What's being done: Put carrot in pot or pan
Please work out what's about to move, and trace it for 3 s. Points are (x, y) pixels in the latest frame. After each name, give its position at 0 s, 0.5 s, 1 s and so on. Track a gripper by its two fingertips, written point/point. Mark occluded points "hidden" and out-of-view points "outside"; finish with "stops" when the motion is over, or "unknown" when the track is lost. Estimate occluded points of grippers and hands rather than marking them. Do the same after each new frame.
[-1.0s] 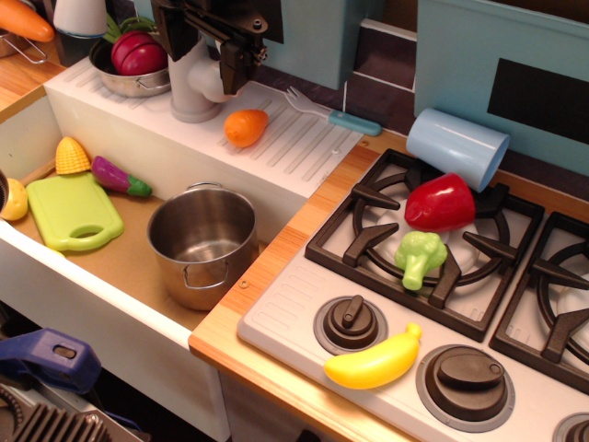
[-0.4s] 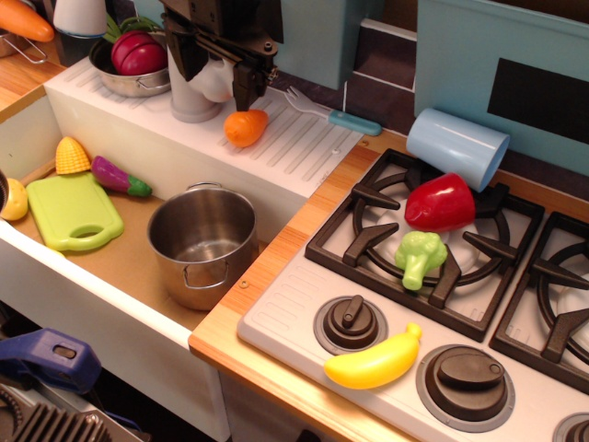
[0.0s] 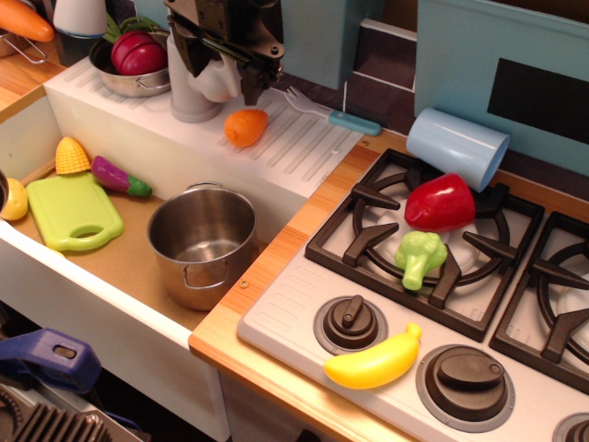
small orange toy carrot: (246, 127) (246, 127) (246, 127) (251, 126) (257, 124) (248, 117) (225, 144)
black robot gripper: (196, 77)/(250, 105) (205, 91)/(260, 116) (222, 119)/(273, 140) (228, 130)/(275, 147) (233, 140)/(271, 152) (221, 135)/(265, 147) (197, 164)/(247, 174)

